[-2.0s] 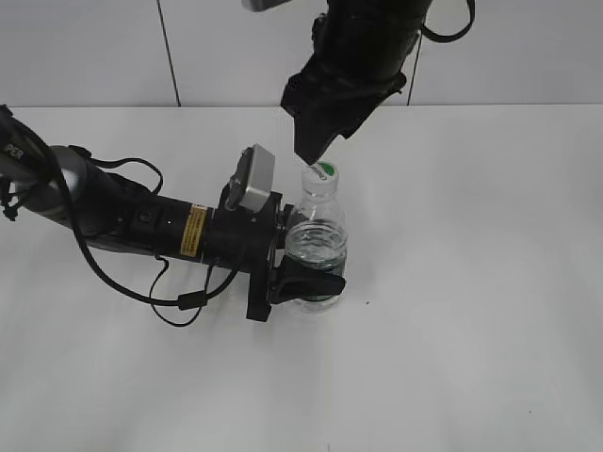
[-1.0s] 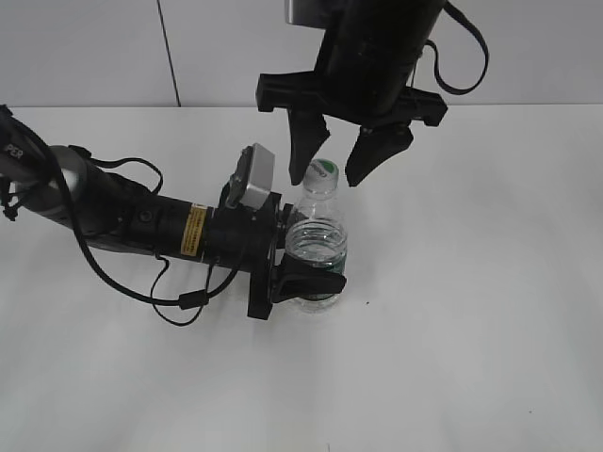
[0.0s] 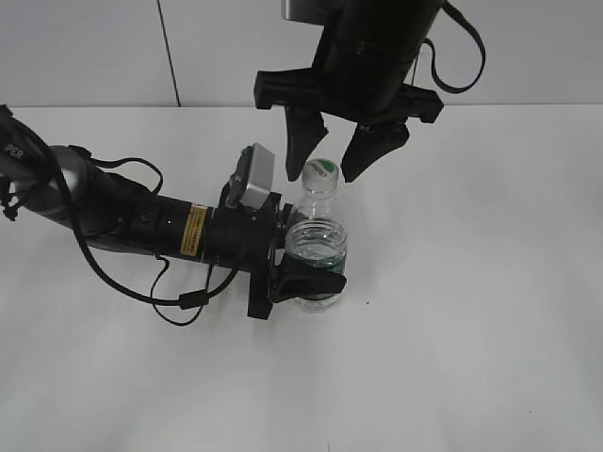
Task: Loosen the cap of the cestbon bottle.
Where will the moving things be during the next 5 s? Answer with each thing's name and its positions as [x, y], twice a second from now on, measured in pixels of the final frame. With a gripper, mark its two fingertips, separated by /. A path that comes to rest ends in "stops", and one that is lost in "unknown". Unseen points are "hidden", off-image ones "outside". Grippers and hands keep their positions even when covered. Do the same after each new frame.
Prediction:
white and green bottle cap: [320, 175] [320, 175] [320, 175] [320, 175] [321, 176] [321, 177] [319, 177] [319, 177] [319, 171] [321, 147] [322, 124]
robot's right gripper: [293, 176]/[340, 176] [296, 174]/[341, 174] [296, 174]/[338, 174] [299, 180]/[335, 179] [304, 183]/[334, 181] [306, 191]/[325, 176] [312, 194]/[317, 172] [318, 196]/[312, 172] [321, 196]/[310, 172] [321, 181]/[310, 157] [321, 145]/[317, 120]

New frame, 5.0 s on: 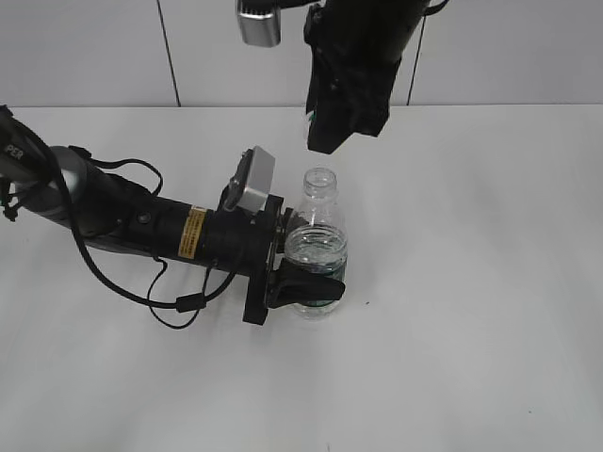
white and green bottle cap: [322, 124] [419, 101] [493, 124] [514, 186] [510, 207] [506, 228] [502, 241] [500, 243] stops
robot's left gripper: [346, 257]/[345, 286] [345, 257]/[345, 286] [346, 254]/[346, 282] [346, 253]/[347, 281] [346, 253]/[347, 281] [346, 253]/[347, 281] [346, 253]/[347, 281] [345, 254]/[346, 281] [345, 250]/[347, 277] [347, 244]/[350, 276] [348, 238]/[352, 269]
robot's right gripper: [321, 145]/[317, 120] [400, 108]/[416, 92] [470, 140]/[494, 137] [498, 206]/[522, 206] [493, 233]/[517, 234] [488, 242]/[511, 242] [483, 243]/[516, 244] [487, 188]/[522, 188] [495, 142]/[532, 143] stops

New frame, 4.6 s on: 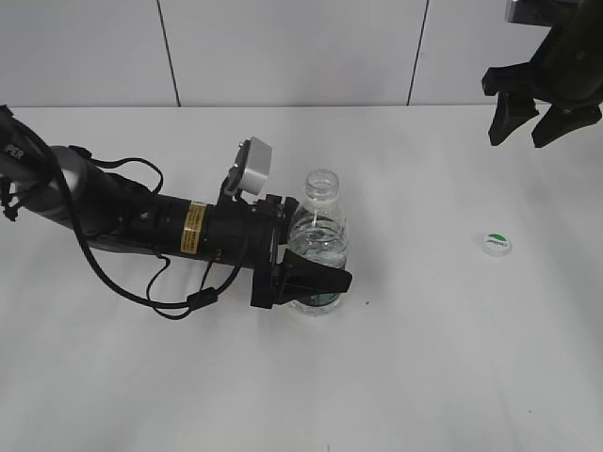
robot's left gripper: [347, 244]/[350, 276] [349, 234]/[352, 266] [352, 212]/[354, 243] [355, 172]/[358, 201] [343, 133]/[348, 157] [207, 52]/[230, 67] [57, 21]/[95, 36] [8, 81]/[47, 95] [29, 142]/[70, 145] outside/[36, 154] outside/[17, 166]
robot's right gripper: [495, 142]/[532, 144] [495, 142]/[532, 144] [496, 128]/[533, 129] [494, 106]/[531, 109] [502, 87]/[540, 91] [518, 32]/[557, 37] [525, 5]/[564, 11] [529, 2]/[569, 6] outside [558, 0]/[599, 4] outside

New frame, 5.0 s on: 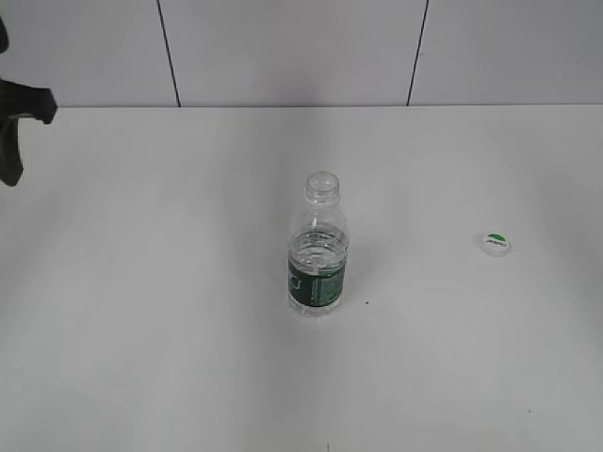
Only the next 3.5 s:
robot's left gripper: outside/[17, 166] outside outside stops

